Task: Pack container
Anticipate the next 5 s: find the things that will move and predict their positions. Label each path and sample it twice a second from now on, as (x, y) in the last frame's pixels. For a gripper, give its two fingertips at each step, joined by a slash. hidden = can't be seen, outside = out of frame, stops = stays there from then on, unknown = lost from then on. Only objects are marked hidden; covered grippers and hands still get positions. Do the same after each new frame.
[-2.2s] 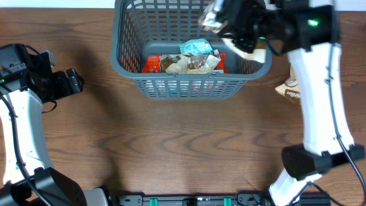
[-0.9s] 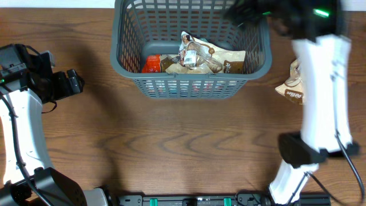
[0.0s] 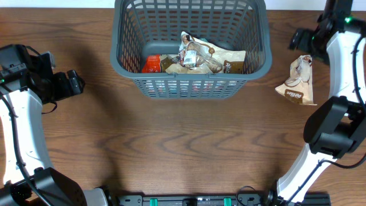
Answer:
beige and brown snack pouch: (210, 55) (210, 55) (210, 55) (210, 55) (210, 55) (210, 55) (210, 55) (217, 54) (221, 54) (223, 54) (229, 53)
beige and brown snack pouch: (299, 82) (299, 82) (300, 82) (301, 80) (278, 57) (237, 22) (161, 29) (166, 50) (170, 49) (172, 49) (176, 50)
grey plastic basket: (191, 46) (191, 46) (191, 46) (191, 46) (191, 46) (191, 46) (191, 46) (191, 46) (191, 46) (194, 46) (201, 46)
robot's left gripper: (51, 94)/(80, 85) (51, 94)/(80, 85) (51, 94)/(80, 85) (51, 94)/(80, 85) (51, 94)/(80, 85) (51, 94)/(80, 85) (51, 95)/(80, 85) (51, 95)/(80, 85) (50, 88)/(79, 79) (85, 56)/(114, 61) (84, 79)/(115, 87)
robot's right gripper: (293, 49)/(319, 60) (299, 70)/(323, 82) (291, 76)/(313, 87) (300, 79)/(301, 79) (319, 29)/(319, 29) (222, 8)/(222, 7) (167, 39)/(167, 38) (162, 56)/(168, 29) (226, 3)/outside (336, 4)/outside (320, 33)/(351, 39)

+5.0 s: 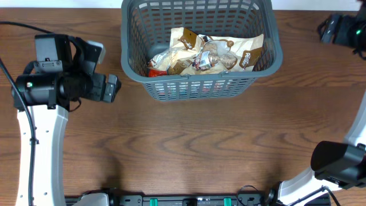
robot's left gripper: (84, 79)/(115, 87) (78, 91)/(112, 99) (75, 112)/(111, 116) (69, 119)/(106, 119) stops
robot's right gripper: (320, 33)/(351, 39) (286, 76)/(311, 82) (266, 113)/(296, 111) (257, 137)/(289, 132) (257, 137)/(289, 132) (264, 136)/(300, 129) (256, 118)/(290, 112) (261, 119)/(293, 119) stops

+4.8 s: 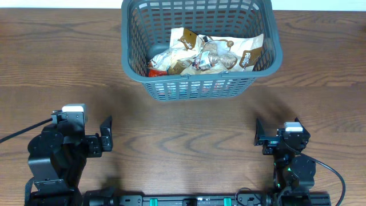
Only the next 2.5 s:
robot's left gripper: (69, 119)/(106, 118) (70, 120)/(108, 121) (88, 110)/(125, 118) (102, 109)/(134, 116) (108, 114)/(137, 121) (109, 114)/(138, 121)

